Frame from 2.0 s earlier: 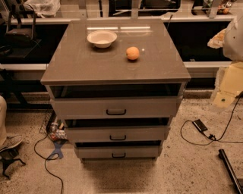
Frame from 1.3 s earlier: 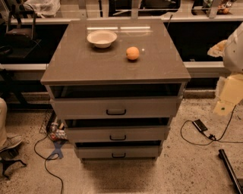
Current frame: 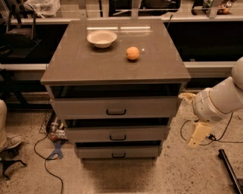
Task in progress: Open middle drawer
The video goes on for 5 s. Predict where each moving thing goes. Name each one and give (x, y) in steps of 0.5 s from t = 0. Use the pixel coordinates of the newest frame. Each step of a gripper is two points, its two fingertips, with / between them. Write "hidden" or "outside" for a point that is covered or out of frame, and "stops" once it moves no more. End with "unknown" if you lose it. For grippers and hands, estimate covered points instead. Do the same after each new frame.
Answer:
robot gripper: (179, 96)/(191, 147) (169, 108)/(184, 154) (160, 119)/(176, 162) (152, 128)/(170, 168) (150, 129)/(167, 169) (147, 128)/(159, 166) (143, 125)/(153, 163) (141, 124)/(150, 161) (139, 123)/(146, 158) (137, 123)/(142, 155) (137, 124)/(140, 149)

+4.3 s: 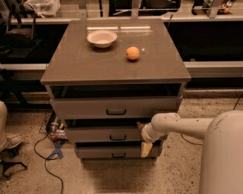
robot gripper: (137, 123)/(143, 157) (137, 124)/(141, 151) (137, 125)/(139, 145) (137, 126)/(137, 141) (137, 126)/(137, 141) (137, 126)/(137, 141) (137, 126)/(138, 146) (138, 126)/(141, 155) (139, 123)/(144, 159) (138, 121)/(144, 156) (136, 120)/(143, 155)

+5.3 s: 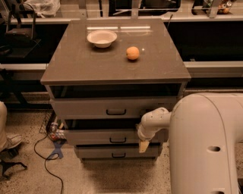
gray drawer with black handle: (117, 134) (117, 135) (117, 136) (117, 137) (117, 138) (117, 138) (117, 138) (117, 138) (117, 138) (117, 139) (117, 141)
robot gripper: (136, 125)/(141, 152) (137, 127)/(139, 144) (137, 129)/(138, 143) (137, 131)/(139, 144) (138, 132)/(140, 145) (138, 128)/(143, 152) (138, 126)/(144, 157) (139, 125)/(145, 161) (140, 129)/(144, 158) (142, 133)/(143, 153) (146, 137)/(146, 150)

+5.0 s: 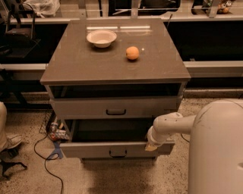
gray drawer with black handle: (117, 141) (117, 141) (117, 141) (117, 141) (117, 141) (117, 141) (117, 141) (117, 141) (117, 141) (117, 144) (117, 147)
robot gripper: (146, 137)/(146, 150) (147, 137)/(147, 150) (148, 138)/(147, 151) (148, 138)/(147, 151) (148, 138)/(147, 151) (149, 133)/(149, 163) (148, 131)/(150, 168) (147, 133)/(151, 170) (147, 137)/(151, 169) (148, 144)/(150, 162) (150, 151)/(151, 165)

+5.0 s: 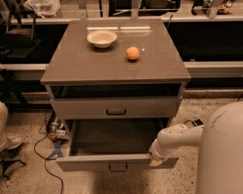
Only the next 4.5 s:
robot gripper: (150, 151)/(151, 165) (150, 152)/(151, 166) (151, 153)/(152, 167) (151, 153)/(152, 167) (151, 154)/(152, 167) (151, 154)/(152, 167) (153, 149)/(155, 176) (155, 143)/(158, 184) (159, 141)/(161, 184) (162, 139)/(164, 185)

